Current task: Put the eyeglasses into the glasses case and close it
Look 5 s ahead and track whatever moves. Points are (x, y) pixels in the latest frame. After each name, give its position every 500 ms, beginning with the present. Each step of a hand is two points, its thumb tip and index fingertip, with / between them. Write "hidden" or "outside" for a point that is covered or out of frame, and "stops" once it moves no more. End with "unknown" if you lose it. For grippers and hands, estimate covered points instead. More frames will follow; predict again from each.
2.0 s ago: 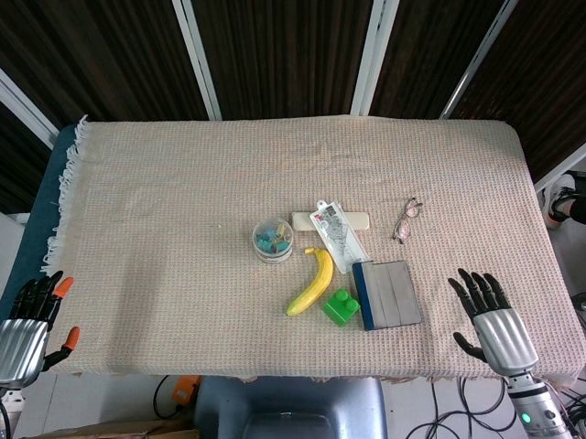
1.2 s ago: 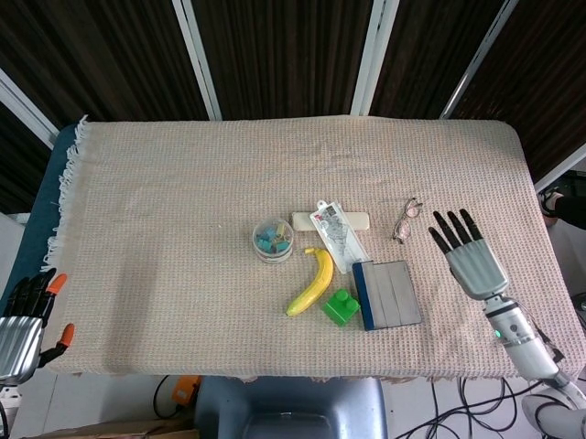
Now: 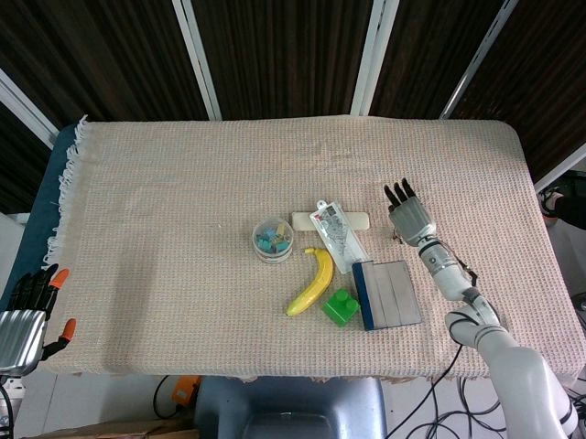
wire-frame eyeglasses: (407, 220) (407, 220) (419, 224) (425, 229) (425, 229) (425, 229) (424, 228) (421, 226) (409, 234) (398, 265) (391, 286)
right robot hand: (398, 216)/(391, 208) (400, 218)/(394, 212) (417, 222)/(412, 216) (422, 226)/(417, 219) (421, 225)/(417, 220) (421, 225)/(417, 220) (421, 225)/(416, 220) (418, 223)/(413, 218) (407, 232)/(400, 228) (392, 266)/(385, 263) (383, 289)/(376, 288)

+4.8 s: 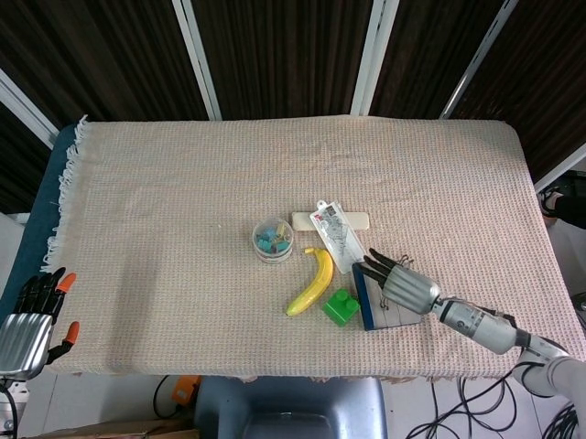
wire-frame eyeglasses: (395, 283) (384, 291) (377, 297) (377, 297) (375, 297) (371, 297) stops
right robot hand: (387, 285)/(380, 284) (378, 294)/(370, 294) (370, 302)/(362, 302) (371, 302)/(364, 302) (371, 302)/(362, 303) (369, 300)/(355, 303) (373, 293)/(353, 292) (390, 284)/(371, 276) (408, 294)/(392, 284) (410, 300)/(393, 290) (409, 304)/(390, 293)

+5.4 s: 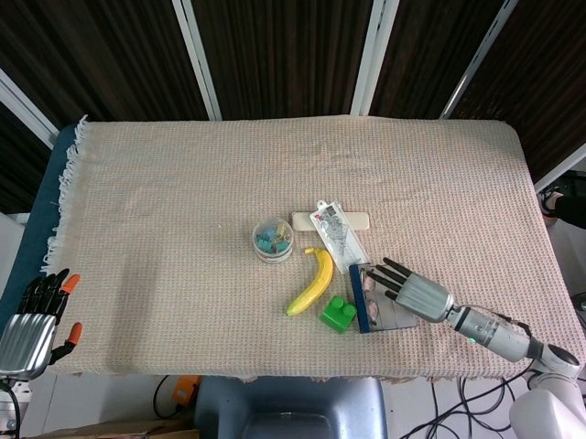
wire-frame eyeglasses: (369, 297) (355, 294) (349, 292) (349, 292) (357, 294) (375, 300) (386, 306) hidden hidden hidden hidden
blue glasses case: (383, 297) (369, 294) (363, 292) (357, 291) (366, 293) (383, 300) (390, 308) (384, 306) (380, 301) stops
green toy block: (339, 314) (325, 314) stops
right robot hand: (407, 304)/(385, 293) (400, 304)/(381, 293) (392, 301)/(372, 291) (382, 297)/(362, 288) (390, 300)/(371, 292) (406, 307)/(388, 302) (406, 314)/(391, 313) (394, 309)/(380, 307) (387, 302)/(372, 297) (378, 294)/(359, 284) (383, 289)/(359, 273)

